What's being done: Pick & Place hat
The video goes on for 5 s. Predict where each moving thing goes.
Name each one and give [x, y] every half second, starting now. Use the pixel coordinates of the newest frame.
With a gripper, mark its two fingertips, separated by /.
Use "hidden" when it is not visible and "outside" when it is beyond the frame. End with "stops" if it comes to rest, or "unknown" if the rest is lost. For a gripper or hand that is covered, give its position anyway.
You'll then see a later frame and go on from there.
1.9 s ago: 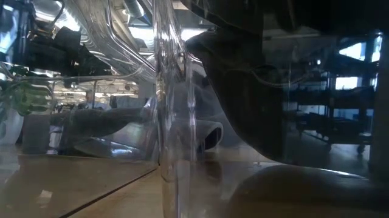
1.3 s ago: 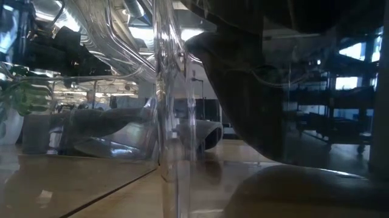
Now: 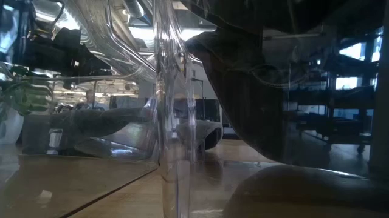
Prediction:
robot's left gripper: [108, 74]/[111, 68] [109, 74]/[111, 68] [108, 75]/[111, 68] [108, 75]/[111, 68] [108, 75]/[111, 68] [109, 75]/[111, 68] [110, 75]/[112, 67] [111, 72]/[111, 63] [109, 69]/[110, 63] [105, 55]/[104, 48] [87, 75]/[89, 71]
robot's right gripper: outside outside outside outside outside outside outside outside outside outside/[269, 2] [265, 9]/[264, 22]

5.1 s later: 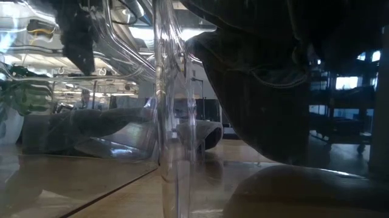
maroon cap: hidden hidden hidden hidden hidden hidden [105, 84] [104, 33] [64, 30] [40, 52] [35, 47]
robot's left gripper: [93, 77]/[95, 74] [75, 93]/[76, 92] [69, 101]/[66, 101] [72, 113]/[63, 112] [65, 133]/[54, 134] [80, 128]/[79, 128] [100, 75]/[100, 75] outside outside outside outside
robot's right gripper: [264, 11]/[264, 22] [257, 25]/[258, 33] [254, 39]/[257, 45] [256, 47]/[259, 53] [258, 53]/[263, 58] [259, 53]/[263, 58] [262, 60]/[266, 64] [266, 62]/[268, 69] stops

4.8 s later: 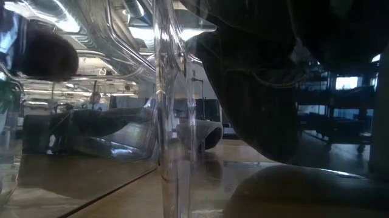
maroon cap: [35, 50] [35, 42] [38, 37] [45, 42] [27, 54] [15, 83] [5, 104] [1, 94] stops
robot's left gripper: outside outside outside outside outside outside outside outside outside [134, 30]/[133, 28] [114, 106]/[111, 105]
robot's right gripper: [267, 61]/[269, 68] [267, 61]/[269, 68] [271, 72]/[273, 79] [271, 76]/[273, 83] stops

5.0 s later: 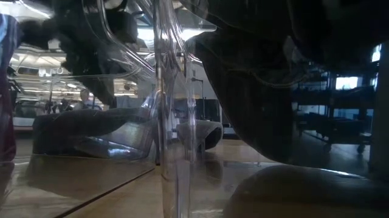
gray cap: [122, 131] [122, 131] [122, 131] [123, 131] [133, 130] [155, 121] [194, 80] [229, 48] [232, 48] [234, 45] [234, 41]
robot's left gripper: [114, 106]/[111, 105] [120, 112]/[115, 112] [120, 113]/[107, 113] [108, 147]/[95, 150] [113, 154]/[111, 155] [150, 88]/[149, 88] [193, 27]/[194, 26] [199, 19]/[200, 18] [199, 19]/[200, 17] stops
robot's right gripper: [269, 77]/[272, 83] [266, 74]/[270, 80] [266, 75]/[270, 80] [266, 75]/[270, 80] [266, 75]/[270, 80] [250, 15]/[249, 25] outside/[231, 2] [206, 3]/[207, 10] [202, 10]/[207, 21] [201, 15]/[205, 24] [203, 19]/[203, 19]

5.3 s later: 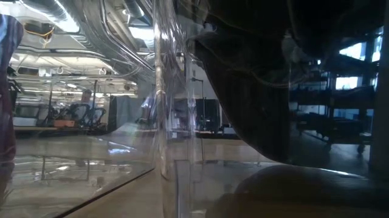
robot's left gripper: [197, 20]/[200, 17] [182, 5]/outside [181, 10]/[185, 2] [198, 21]/[204, 13] [205, 23]/[211, 13] [204, 23]/[211, 12] [204, 24]/[210, 14] [204, 24]/[210, 14] [203, 25]/[210, 15] [202, 26]/[209, 17] [201, 28]/[207, 19]
robot's right gripper: [203, 20]/[203, 20] [215, 19]/[216, 19] outside outside outside outside outside outside outside outside outside

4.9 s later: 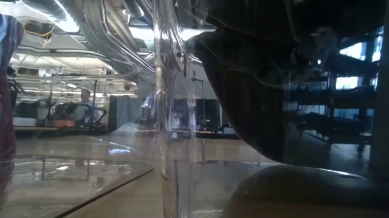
robot's left gripper: [201, 27]/[207, 19] [197, 34]/[203, 27] [196, 35]/[203, 28] [194, 37]/[201, 31] [192, 39]/[199, 33] [192, 40]/[198, 34] [175, 19]/[181, 12] [137, 19]/[138, 10] [112, 46]/[114, 39] [114, 60]/[115, 53] [111, 69]/[112, 62]
robot's right gripper: outside outside outside outside outside outside outside outside [335, 2]/[318, 19] [335, 17]/[318, 34] [336, 21]/[319, 36]

